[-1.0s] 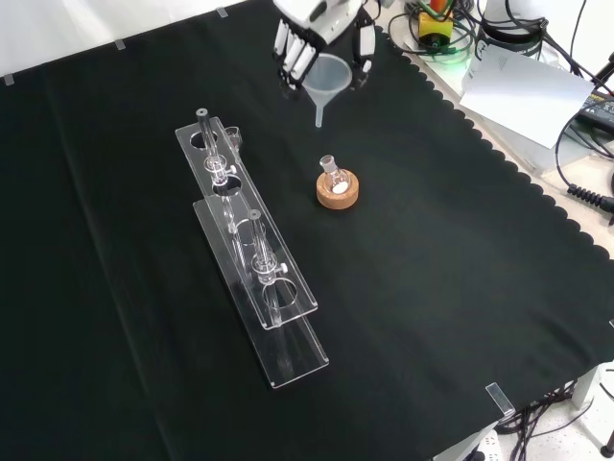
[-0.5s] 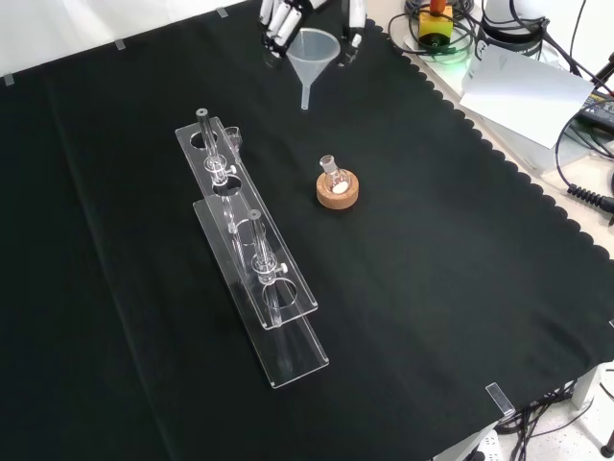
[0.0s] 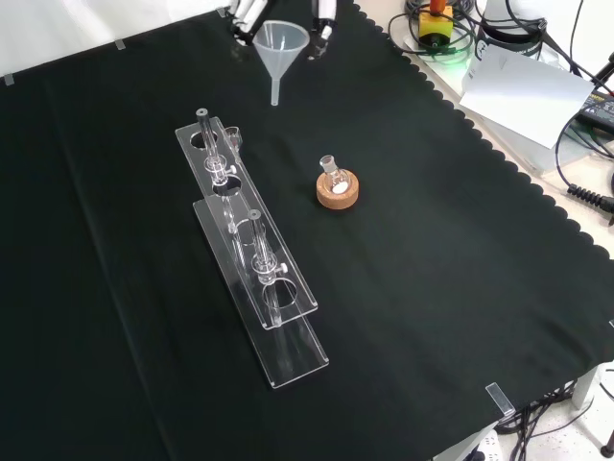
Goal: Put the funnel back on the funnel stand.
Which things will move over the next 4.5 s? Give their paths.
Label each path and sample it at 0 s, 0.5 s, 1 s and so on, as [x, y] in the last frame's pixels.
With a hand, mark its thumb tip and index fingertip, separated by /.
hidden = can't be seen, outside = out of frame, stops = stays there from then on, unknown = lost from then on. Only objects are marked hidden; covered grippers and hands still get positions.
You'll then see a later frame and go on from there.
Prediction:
translucent plastic funnel: [280, 50] [252, 62] [222, 70] [201, 75] [197, 86] [200, 94] [201, 105] [194, 125] [201, 127] [201, 127]
white five-fingered robot hand: [312, 58]/[242, 57] [285, 70]/[214, 70] [254, 79]/[180, 77] [234, 85]/[160, 83] [231, 96]/[158, 97] [233, 104]/[161, 107] [235, 111]/[163, 115] [235, 111]/[160, 116] [250, 100]/[169, 100] [275, 65]/[200, 58]

